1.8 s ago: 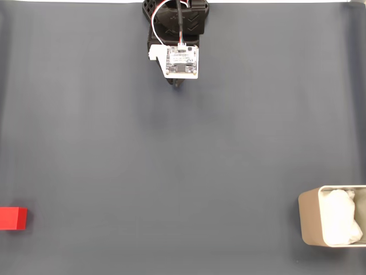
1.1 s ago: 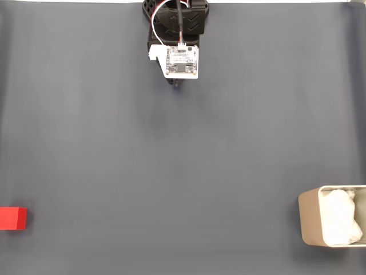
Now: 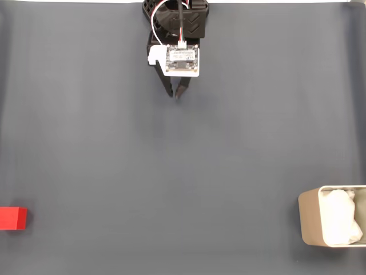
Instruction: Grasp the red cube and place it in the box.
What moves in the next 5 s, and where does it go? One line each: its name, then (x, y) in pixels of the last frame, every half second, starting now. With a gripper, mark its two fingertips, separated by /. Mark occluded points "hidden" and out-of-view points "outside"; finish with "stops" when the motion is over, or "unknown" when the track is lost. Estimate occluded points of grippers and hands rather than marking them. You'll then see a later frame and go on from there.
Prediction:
gripper: (181, 89)/(181, 89) (188, 110)/(188, 110) (162, 119)/(162, 119) (103, 138)/(103, 138) (55, 165)/(55, 165) (28, 187)/(22, 191) (3, 197)/outside (0, 206)/outside outside (5, 211)/outside (5, 211)/outside

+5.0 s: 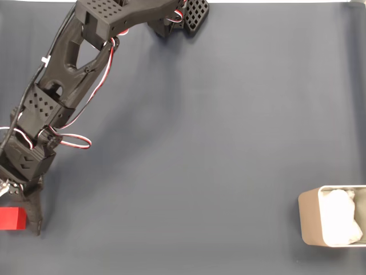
red cube: (12, 218) (13, 219) (16, 224) (18, 226) (19, 227) (19, 227) (21, 224) (48, 230) (168, 226) (261, 209) (296, 205)
gripper: (5, 211)/outside (16, 216)/outside (21, 221)/outside (25, 223)/outside (23, 229)/outside (23, 230)/(11, 238) (24, 226)/(15, 233) (49, 232)/(41, 240) (151, 233)/(149, 242) (247, 217)/(252, 225) (314, 205)/(323, 212)

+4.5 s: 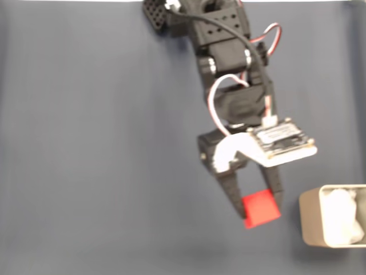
red cube: (261, 209) (296, 205) (331, 201) (365, 197) (354, 208) (350, 215) (351, 217) (353, 216) (353, 215) (348, 213) (333, 218)
gripper: (247, 217)/(252, 225) (314, 205)/(323, 212) (355, 197)/outside (365, 202)/outside (350, 212)/(361, 219) (347, 222)/(357, 230) (344, 222)/(354, 230) (348, 219)/(357, 227) (350, 221)/(360, 228) (350, 221)/outside (349, 219)/outside

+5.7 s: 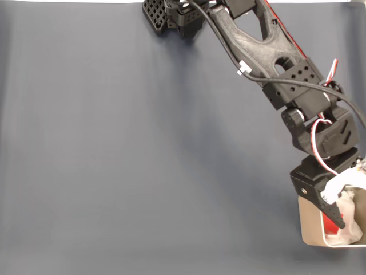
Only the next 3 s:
gripper: (349, 220)/outside (343, 224)/(350, 230) (233, 216)/(233, 216) (184, 131)/(184, 131) (182, 104)/(182, 104) (181, 72)/(181, 72) (181, 69)/(181, 69)

